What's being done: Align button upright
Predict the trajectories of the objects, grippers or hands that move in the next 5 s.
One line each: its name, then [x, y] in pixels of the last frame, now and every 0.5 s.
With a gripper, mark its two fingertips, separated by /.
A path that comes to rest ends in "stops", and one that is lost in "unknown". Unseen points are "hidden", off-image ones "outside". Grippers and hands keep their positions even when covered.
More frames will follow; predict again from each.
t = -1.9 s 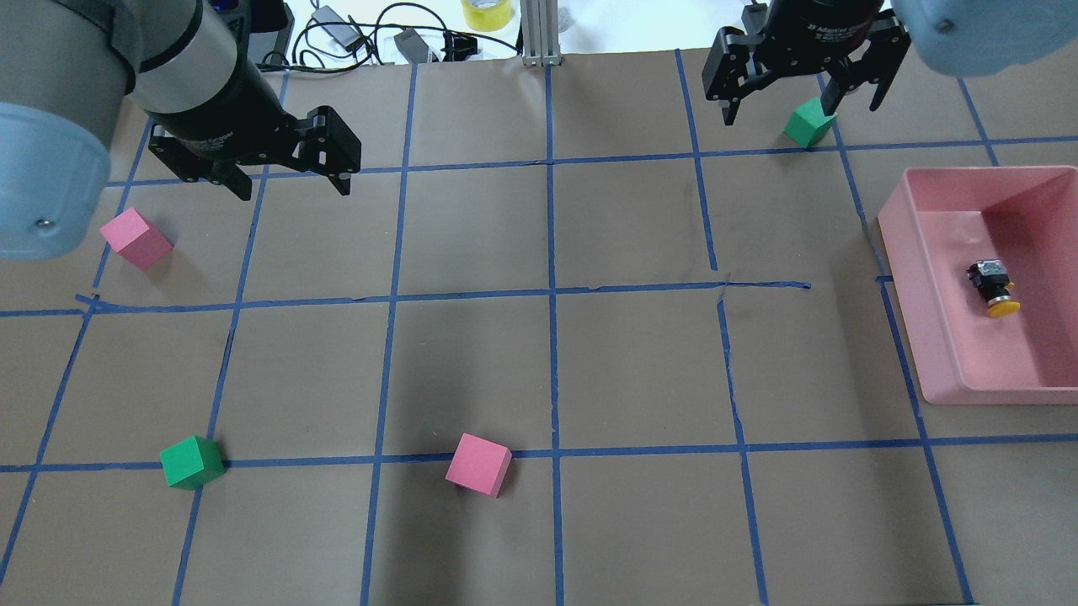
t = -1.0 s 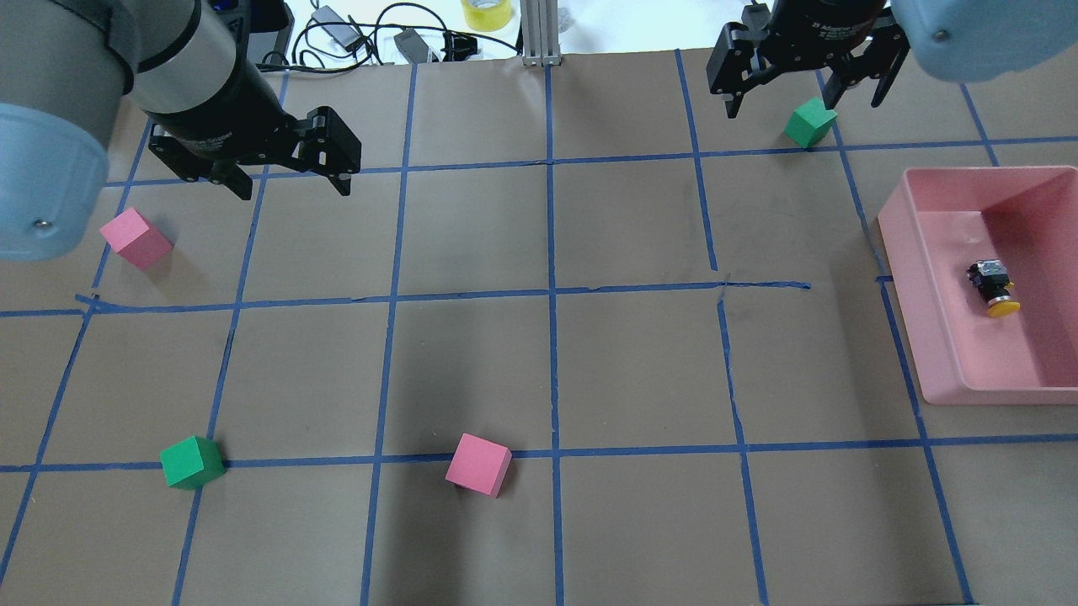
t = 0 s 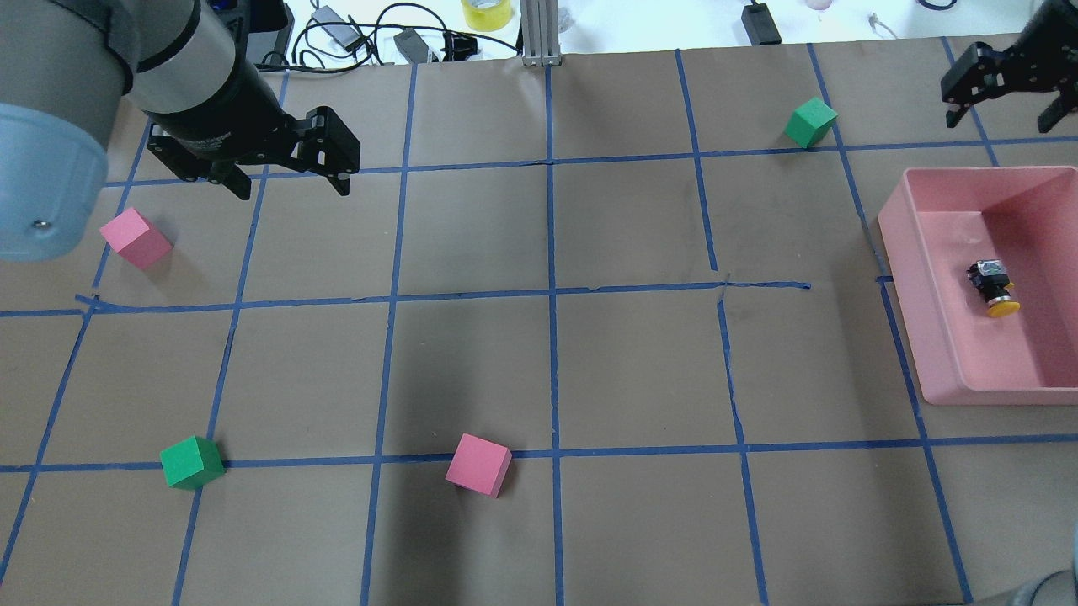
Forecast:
robot's right gripper: [954, 119]/[1039, 124] [966, 199]/[1042, 208] [967, 233]/[1040, 244] [970, 240]/[1042, 250] [990, 247]/[1063, 259] [981, 249]/[1050, 258] [963, 254]/[1027, 261] [959, 259]/[1022, 266] [955, 265]/[1017, 271] [954, 268]/[1015, 274] [964, 269]/[1001, 273]

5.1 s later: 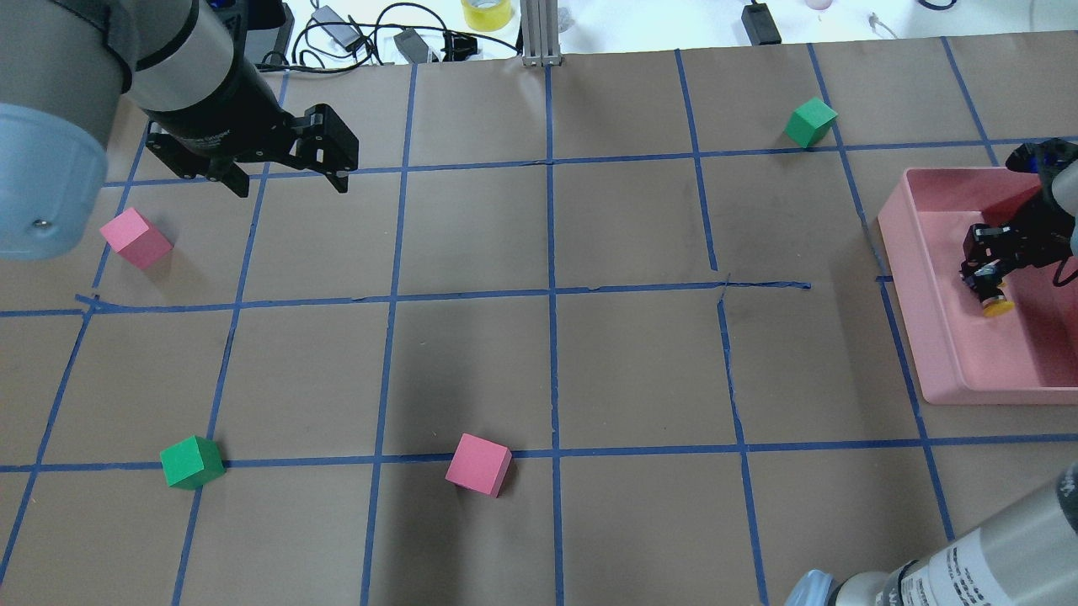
yellow-capped black push button: [989, 288] [1001, 279] [1031, 250] [1031, 187] [828, 193] [623, 201] [567, 234] [533, 259] [536, 269] [538, 279] [541, 284]
robot's right gripper: [968, 269]/[998, 271] [978, 261]/[1005, 262] [1010, 229]/[1039, 230] [1002, 166]/[1034, 165] [795, 142]/[825, 142] [605, 181]/[632, 185] [529, 220]/[554, 226] [521, 241]/[546, 246] [524, 250]/[548, 255] [526, 261]/[550, 266] [523, 264]/[557, 271]

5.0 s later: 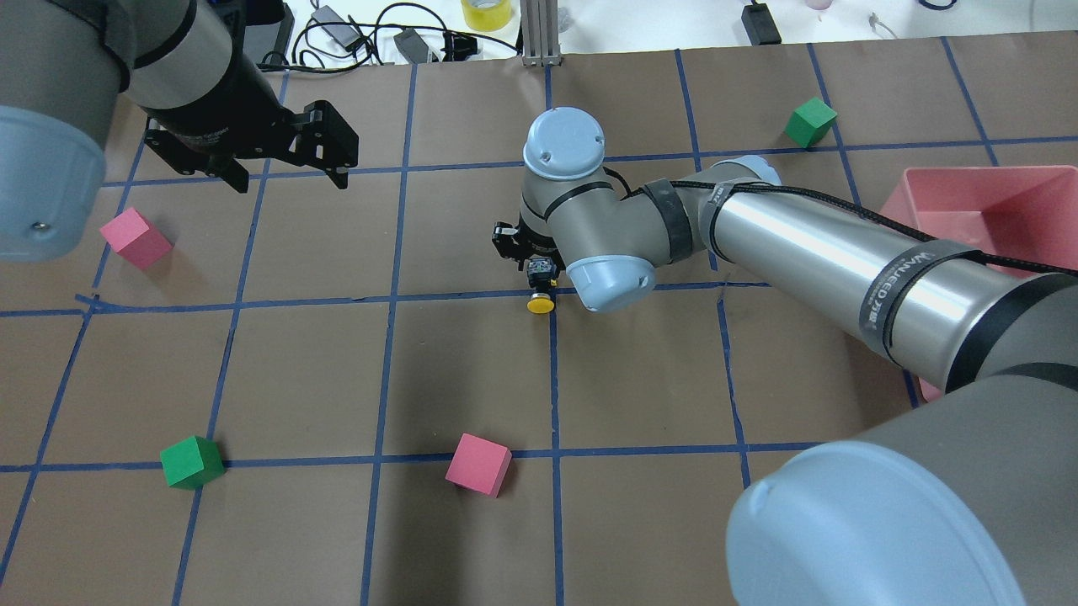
robot's left gripper: [249, 185]/[341, 181] [243, 175]/[336, 171] [267, 177]/[353, 174] [334, 205]/[409, 206] [403, 250]/[470, 255] [451, 292]/[513, 293] [467, 305]/[528, 306] [487, 302]/[540, 299] [494, 300]/[544, 296] [496, 300]/[542, 297] [507, 299]/[552, 298]
robot's right gripper: [524, 265]/[556, 271] [512, 238]/[573, 249] [618, 186]/[689, 189] [720, 172]/[807, 170] [736, 169]/[825, 164] [741, 174]/[830, 169] stops

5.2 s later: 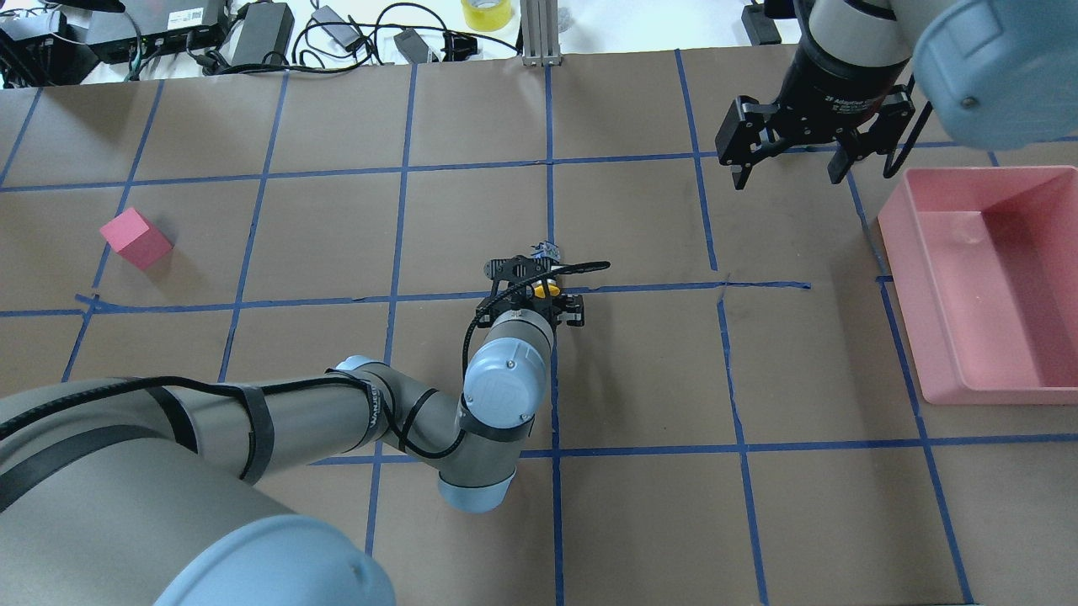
robot's left gripper: [509, 291]/[556, 290] [510, 281]/[558, 279] [516, 276]/[562, 274] [519, 278]/[560, 276] [529, 276]/[552, 275] [525, 245]/[545, 243] [519, 254]/[539, 246] [545, 281]/[559, 263] [542, 263]/[550, 244] [547, 272]/[555, 253] [547, 285]/[555, 267]

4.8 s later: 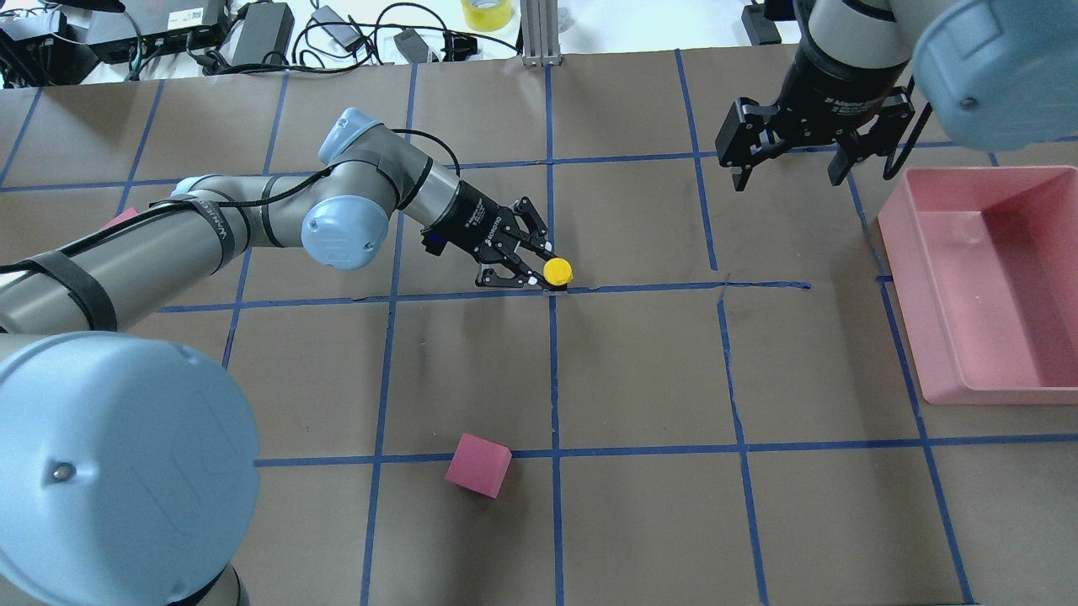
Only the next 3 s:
robot's left gripper: [547, 282]/[555, 263] [547, 289]/[554, 271] [520, 278]/[543, 232] [467, 243]/[511, 190] [376, 254]/[454, 226] [311, 238]/[400, 239] [246, 201]/[338, 203]

